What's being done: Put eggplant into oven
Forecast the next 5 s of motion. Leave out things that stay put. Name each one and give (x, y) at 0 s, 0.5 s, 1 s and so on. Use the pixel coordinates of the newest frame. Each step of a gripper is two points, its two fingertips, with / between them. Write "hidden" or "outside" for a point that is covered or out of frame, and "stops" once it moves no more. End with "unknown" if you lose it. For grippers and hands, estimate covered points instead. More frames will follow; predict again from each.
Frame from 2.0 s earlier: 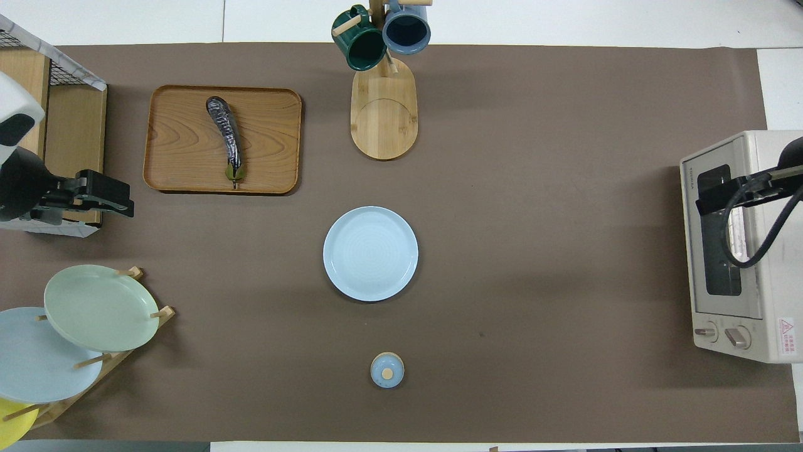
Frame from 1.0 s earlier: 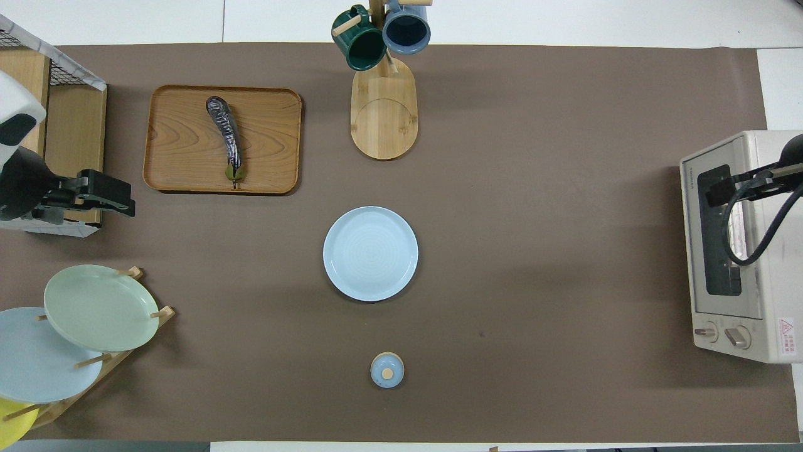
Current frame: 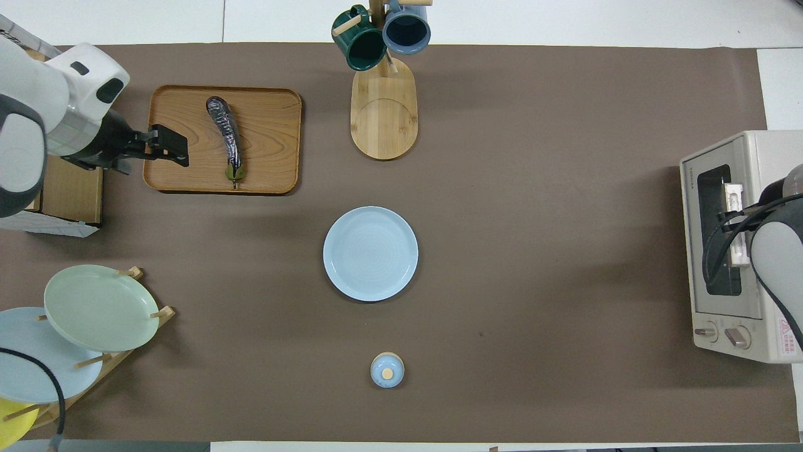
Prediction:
purple eggplant: (227, 139) (227, 139) (227, 139) (227, 139) (216, 134) (299, 201) (351, 240) (364, 254) stops
toaster oven door: (721, 229) (704, 230) (696, 230) hidden (695, 230) (695, 230) (694, 230) (690, 230) (675, 232) (650, 236) (650, 236)
robot's left gripper: (182, 157)/(129, 165) (226, 136)/(182, 143) (241, 133)/(201, 140) (241, 138)/(221, 141) (225, 135)/(213, 137) (305, 193)/(291, 195) (368, 242)/(356, 244) (372, 246)/(351, 249) (310, 187)/(261, 196) (204, 156)/(150, 166) (153, 190)/(93, 198)
robot's right gripper: (732, 226)/(731, 226) (703, 229)/(702, 229) (626, 225)/(625, 225) (633, 219)/(633, 219) (667, 214)/(666, 214) (684, 221)/(683, 221) (678, 230)/(678, 230) (667, 231)/(667, 231) (641, 233)/(641, 233) (607, 234)/(606, 234) (558, 234)/(557, 235)

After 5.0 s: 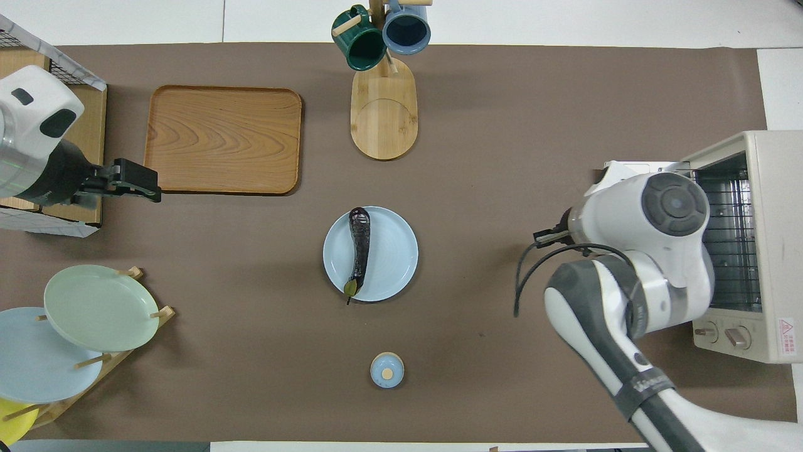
purple eggplant: (359, 252) (359, 252) (359, 252) (359, 252) (403, 239) (487, 213) hidden hidden hidden hidden hidden
light blue plate: (370, 254) (370, 254) (370, 254) (370, 254) (415, 241) (503, 216) (635, 219) (708, 221) (705, 225) hidden (713, 227)
robot's left gripper: (153, 192)/(93, 200) (149, 214)/(87, 220) (145, 215)/(80, 220) (142, 212)/(77, 216) stops
robot's right gripper: (552, 234)/(551, 235) (399, 251)/(393, 252) (325, 251)/(309, 254) (331, 262)/(312, 268) (336, 267)/(334, 268) (416, 239)/(415, 240) (598, 239)/(596, 239) (667, 239)/(666, 239) (674, 244)/(658, 250) (602, 226)/(599, 227) (589, 240)/(589, 240)

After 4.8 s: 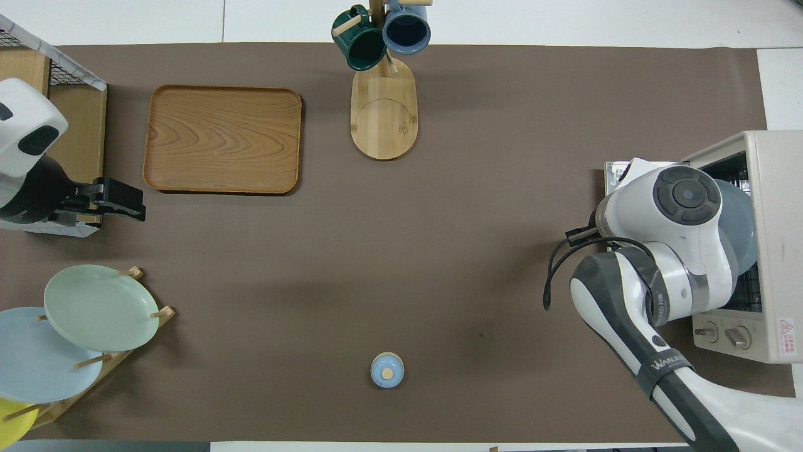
light blue plate: (713, 227) (713, 227) (713, 227) hidden hidden (733, 227) stops
toaster oven door: (650, 236) (650, 236) (652, 235) (672, 232) (706, 229) (721, 229) stops
robot's right gripper: (588, 232)/(587, 233) (592, 244)/(592, 244) (599, 242)/(599, 242) (630, 226)/(630, 226) (712, 221)/(712, 221) (748, 223)/(747, 223) (716, 224)/(704, 227) (738, 214)/(679, 227) (749, 212)/(686, 224) (755, 210)/(689, 214) (756, 210)/(689, 211)

